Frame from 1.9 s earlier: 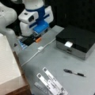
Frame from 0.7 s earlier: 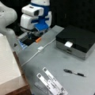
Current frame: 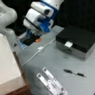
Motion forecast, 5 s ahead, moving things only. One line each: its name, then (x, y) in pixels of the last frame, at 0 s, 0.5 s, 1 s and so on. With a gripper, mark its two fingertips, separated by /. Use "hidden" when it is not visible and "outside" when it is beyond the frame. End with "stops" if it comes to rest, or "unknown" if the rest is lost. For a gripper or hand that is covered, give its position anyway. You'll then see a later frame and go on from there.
spiral notebook: (0, 61) (0, 61) (0, 61) (0, 61) (0, 61) (0, 61) (0, 61) (0, 61) (1, 61) (7, 57) (20, 51)
gripper: (28, 38)/(36, 39) (25, 36)/(30, 39) (20, 36)/(25, 38) (14, 35)/(19, 37) (7, 37)/(13, 40) (5, 40)/(11, 42) (4, 43)/(10, 44) (4, 45)/(7, 46) (4, 46)/(5, 46) (11, 42)/(11, 42) (24, 35)/(24, 36)

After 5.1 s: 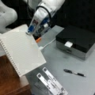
spiral notebook: (23, 50) (35, 48) (42, 58) (45, 67) (47, 73) (49, 78) (51, 80) (51, 81) (49, 78) (46, 74) (44, 74)
gripper: (27, 34)/(27, 34) (38, 32)/(38, 33) (44, 42)/(43, 42) (46, 54)/(46, 55) (48, 57)/(48, 57) (50, 63)/(50, 63) (52, 66)/(52, 66) (52, 66)/(52, 66) (51, 64)/(50, 64) (48, 60)/(47, 61) (45, 60)/(45, 61)

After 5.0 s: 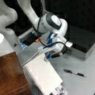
spiral notebook: (44, 74) (44, 77) (46, 78) (47, 79) stops
gripper: (45, 60)/(45, 61) (45, 63)/(44, 63) (47, 63)/(43, 64) (48, 60)/(41, 62) (44, 52)/(39, 54) (41, 48)/(40, 50) (38, 44)/(42, 45) (34, 43)/(42, 41) (32, 44)/(41, 41) (30, 42)/(39, 38) (28, 41)/(37, 37)

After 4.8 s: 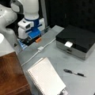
gripper: (29, 41)/(37, 37) (28, 41)/(37, 36) (30, 42)/(37, 38) (34, 41)/(35, 41) (35, 42)/(35, 42) (36, 43)/(36, 43) (37, 46)/(37, 46) (37, 49)/(37, 49) (37, 51)/(37, 51) (38, 53)/(38, 53) (38, 53)/(38, 53)

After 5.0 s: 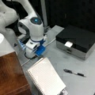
gripper: (38, 53)/(38, 53) (37, 53)/(37, 53) (36, 50)/(36, 50) (34, 43)/(34, 43) (35, 41)/(35, 41) (38, 45)/(38, 45) (38, 46)/(38, 46) (39, 48)/(39, 47) (40, 49)/(40, 49) (41, 50)/(41, 50) (39, 53)/(40, 53)

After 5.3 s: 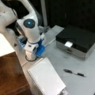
gripper: (39, 52)/(39, 52) (38, 48)/(38, 48) (38, 45)/(38, 45) (38, 42)/(38, 42) (42, 39)/(42, 39) (46, 38)/(46, 38) (52, 37)/(52, 37) (58, 40)/(58, 40) (62, 43)/(62, 43) (65, 42)/(65, 42) (65, 42)/(65, 42)

